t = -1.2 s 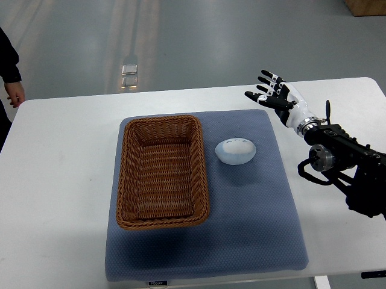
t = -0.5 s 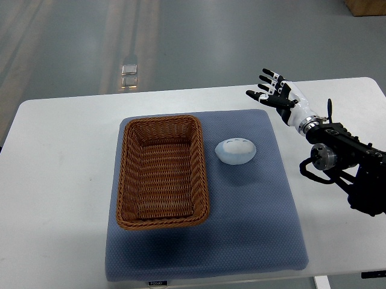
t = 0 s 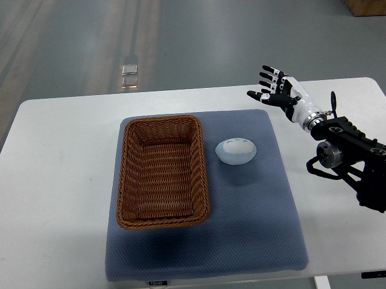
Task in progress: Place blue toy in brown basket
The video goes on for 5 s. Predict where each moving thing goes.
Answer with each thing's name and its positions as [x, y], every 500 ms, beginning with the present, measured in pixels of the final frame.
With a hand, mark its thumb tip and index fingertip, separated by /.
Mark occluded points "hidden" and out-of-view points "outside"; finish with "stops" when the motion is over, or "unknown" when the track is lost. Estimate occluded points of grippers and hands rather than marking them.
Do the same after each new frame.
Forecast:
light blue plush toy: [236, 151] [236, 151] [236, 151] [236, 151] [236, 152] [237, 147] [230, 136] [186, 139] [158, 152] [156, 171] [157, 172]
white and black robot hand (right): [248, 93]/[263, 67] [254, 111]/[256, 78] [260, 129]/[249, 88] [257, 155]/[236, 116] [245, 165]/[226, 131] [242, 158]/[227, 133] [232, 142]/[223, 123] [191, 148]/[176, 125] [175, 137]/[162, 104] [214, 102]/[218, 67] [252, 85]/[269, 60]

